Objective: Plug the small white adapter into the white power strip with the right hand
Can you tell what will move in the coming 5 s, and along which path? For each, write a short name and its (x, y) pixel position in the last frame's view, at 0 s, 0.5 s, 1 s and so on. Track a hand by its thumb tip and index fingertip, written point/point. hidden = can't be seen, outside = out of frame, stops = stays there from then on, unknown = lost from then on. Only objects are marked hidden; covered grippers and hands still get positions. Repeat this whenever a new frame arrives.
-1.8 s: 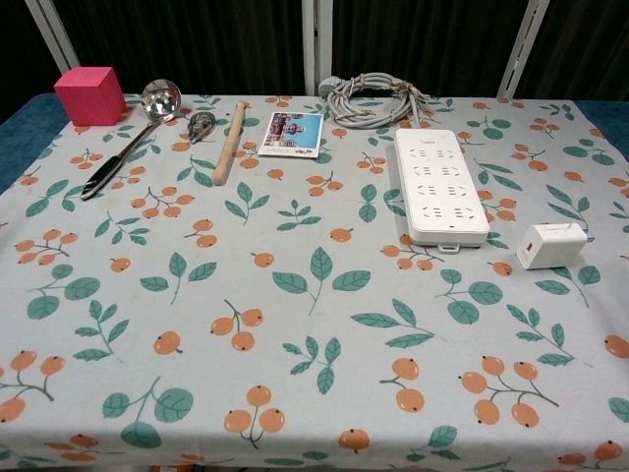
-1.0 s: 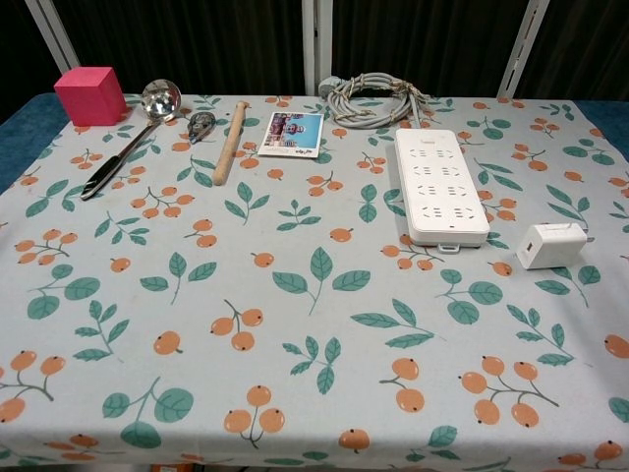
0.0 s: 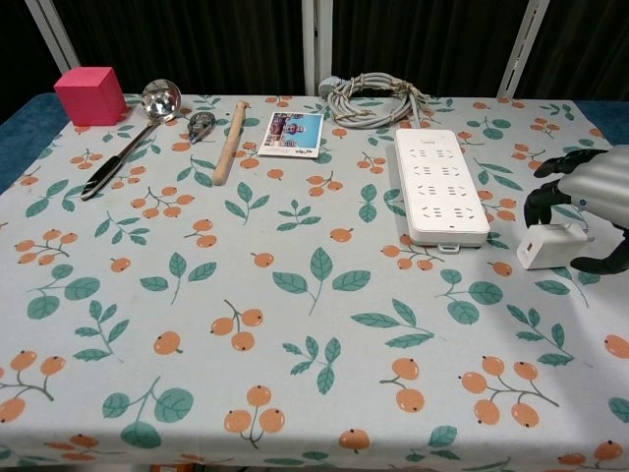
small white adapter: (551, 246) (549, 246) (545, 230) (540, 222) (540, 225) (541, 227) (539, 227) (532, 219) (522, 196) (471, 171) (447, 183)
right robot hand: (574, 264)/(544, 222) (551, 261)/(529, 234) (546, 245)/(534, 213) (542, 231)/(533, 204) (543, 237)/(531, 204) (558, 237)/(544, 201) (555, 236)/(543, 203) (538, 230)/(530, 200) (524, 206)/(522, 175) (474, 181)/(472, 149) (450, 193)/(447, 162)

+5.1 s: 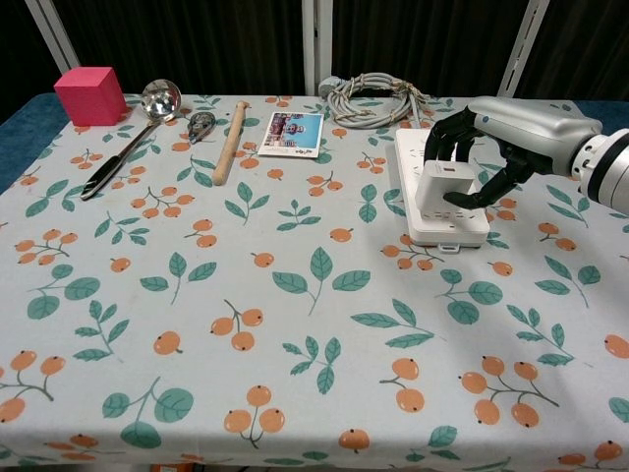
right robot hand: (447, 197)/(443, 166) (443, 196)/(440, 166) (437, 198)/(435, 167) (438, 198)/(438, 167) (438, 200)/(439, 168) (437, 204)/(439, 171) (437, 204)/(440, 172) (438, 205)/(441, 173) (446, 208)/(445, 176) (452, 185)/(446, 158) (451, 147)/(447, 139)

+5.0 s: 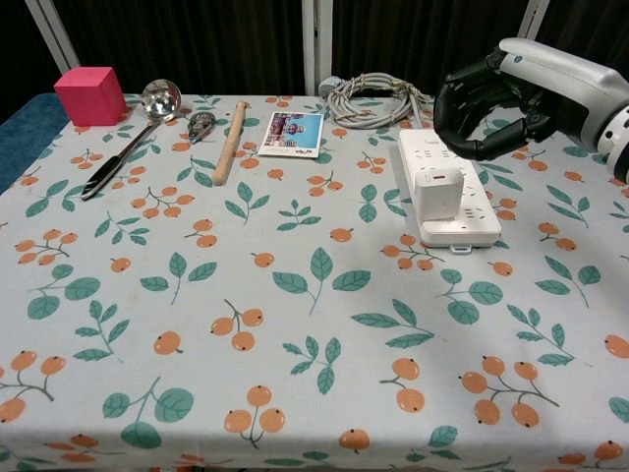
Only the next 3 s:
right robot hand: (451, 147)/(447, 139) (404, 137)/(395, 131) (398, 152)/(388, 147) (402, 155)/(393, 149) (409, 152)/(401, 145) (461, 129)/(451, 119) (525, 106)/(514, 92)

